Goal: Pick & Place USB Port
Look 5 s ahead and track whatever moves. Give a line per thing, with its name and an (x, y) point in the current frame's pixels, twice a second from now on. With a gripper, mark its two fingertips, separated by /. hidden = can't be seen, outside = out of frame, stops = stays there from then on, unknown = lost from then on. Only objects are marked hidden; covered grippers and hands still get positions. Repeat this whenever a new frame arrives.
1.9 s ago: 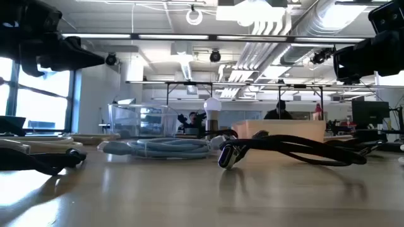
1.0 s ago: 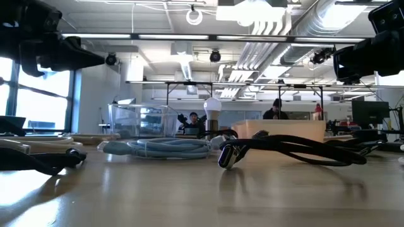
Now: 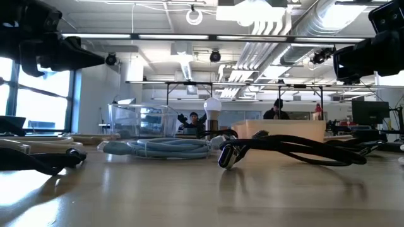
black USB-C cable: (293, 151) (293, 151) (293, 151) (293, 151) (293, 151) (293, 151) (293, 151) (293, 151) (293, 151) (293, 151) (277, 151)
robot's left gripper: (103, 63)/(103, 63) (103, 62)/(103, 62) (104, 59)/(104, 59) (102, 59)/(102, 59) (98, 59)/(98, 59) (98, 60)/(98, 60) (97, 63)/(97, 63) stops
robot's right gripper: (338, 60)/(338, 60) (338, 60)/(338, 60) (331, 54)/(331, 54) outside (288, 16)/(287, 16) (269, 79)/(260, 79) (275, 122)/(259, 117) (268, 122)/(254, 118) (258, 129)/(242, 125) (250, 151)/(235, 147) (243, 151)/(241, 150)

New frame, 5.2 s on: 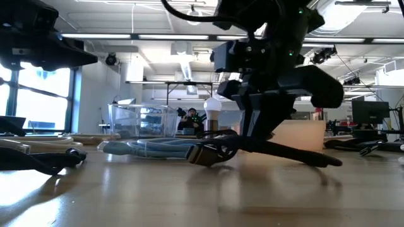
black USB-C cable: (263, 151) (235, 87) (184, 55) (150, 28) (157, 38) (149, 31) (145, 26) (141, 37) (141, 37) (139, 37) (138, 42)
robot's left gripper: (94, 65)/(94, 65) (97, 51)/(95, 50) (102, 45)/(88, 33) (114, 38)/(102, 23) (121, 39)/(109, 26) (126, 47)/(122, 39) (126, 38)/(119, 27) (130, 29)/(124, 19) (140, 34)/(139, 33) (141, 40)/(141, 40) (130, 62)/(130, 62)
robot's right gripper: (247, 151)/(245, 150) (229, 82)/(227, 81) (191, 33)/(190, 31) (165, 10)/(165, 7) (171, 20)/(171, 18) (164, 18)/(164, 16) (161, 13)/(162, 11) (153, 23)/(154, 21) (156, 21)/(157, 19) (157, 18)/(160, 10) (184, 25)/(186, 14)

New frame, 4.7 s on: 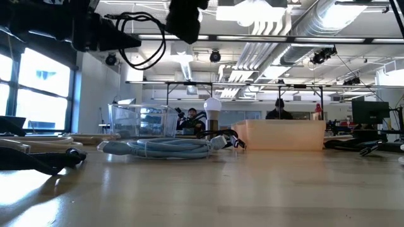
black USB-C cable: (139, 38) (137, 44) (143, 81) (136, 114) (140, 130) (142, 133) stops
robot's left gripper: (141, 46)/(141, 46) (135, 60)/(135, 60) (139, 91)/(139, 91) (140, 94)/(140, 94) (145, 85)/(144, 87) (130, 77)/(126, 76) (110, 80)/(103, 78) (118, 81)/(110, 79) (124, 76)/(116, 75) (129, 73)/(120, 73) (130, 72)/(120, 73)
robot's right gripper: (169, 18)/(172, 8) (188, 27)/(191, 17) (193, 13)/(196, 3) (195, 11)/(198, 0) (196, 12)/(199, 2) outside outside (296, 14)/(303, 13) (317, 60)/(324, 57) (322, 96)/(332, 89) (336, 118)/(347, 111)

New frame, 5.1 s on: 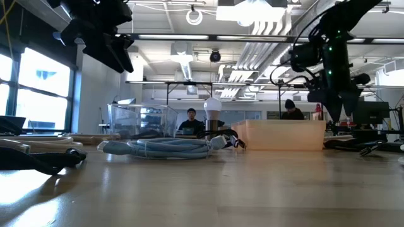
coiled white cable: (346, 141) (345, 142) (343, 142) (342, 143) (339, 143) (328, 119) (287, 72) hidden hidden hidden hidden
thick coiled black cable: (365, 146) (365, 146) (366, 146) (368, 146) (379, 147) (383, 148) stops
orange plastic bin: (279, 135) (278, 135) (276, 134) (274, 134) (270, 135) stops
small black cable bundle: (220, 139) (219, 139) (219, 139) (217, 139) (211, 139) stops
robot's left gripper: (132, 71)/(123, 71) (133, 70)/(124, 70) (133, 70)/(124, 70) (133, 70)/(124, 70) (133, 70)/(124, 69) (133, 70)/(124, 69) (133, 69)/(125, 69) (131, 75)/(122, 75) (130, 81)/(121, 81) stops
robot's right gripper: (339, 122)/(350, 115) (336, 128)/(348, 123) (341, 144)/(355, 139) (340, 150)/(351, 147) (356, 146)/(356, 146) (337, 115)/(338, 115) (296, 72)/(297, 72) (268, 101)/(269, 101) (261, 85)/(270, 85) (303, 60)/(304, 67) (387, 117)/(378, 118)

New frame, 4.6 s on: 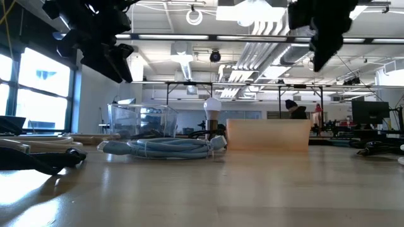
thick coiled black cable: (383, 148) (383, 148) (383, 148) (336, 100) (288, 52) (248, 23) (221, 20) (205, 19) (198, 33) (199, 39) (200, 43)
robot's left gripper: (130, 81)/(121, 81) (134, 78)/(125, 78) (136, 76)/(127, 76) (144, 64)/(134, 63) (159, 31)/(147, 33) (178, 21)/(163, 26) (184, 17)/(168, 20) (185, 19)/(169, 22) (193, 34)/(177, 38) (192, 44)/(190, 44) (192, 51)/(192, 51)
robot's right gripper: (318, 65)/(316, 72) (396, 128)/(387, 128) outside/(396, 159) (356, 135)/(356, 135) (281, 42)/(280, 42) outside outside outside outside (204, 5)/(203, 6) (199, 18)/(194, 28)

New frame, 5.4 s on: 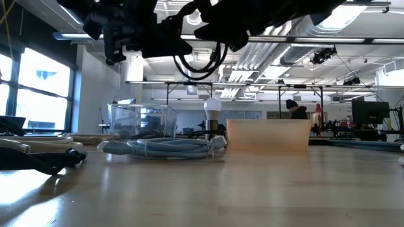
thick coiled black cable: (199, 42) (167, 36) (148, 55) (149, 73) (149, 92) (147, 111) (148, 126) (148, 132) stops
robot's left gripper: (187, 53)/(187, 53) (157, 42)/(157, 42) (139, 57)/(139, 57) (139, 87)/(139, 87) (139, 97)/(139, 97) (142, 94)/(138, 99) (139, 69)/(134, 76) (95, 75)/(83, 77) (87, 91)/(75, 93) (88, 98)/(79, 99) (84, 105)/(77, 104)
robot's right gripper: (200, 18)/(194, 33) (205, 51)/(205, 52) (211, 63)/(214, 63) (212, 64)/(215, 65) (212, 61)/(215, 64) (214, 65)/(216, 67) (216, 67)/(218, 69) (221, 74)/(222, 76) stops

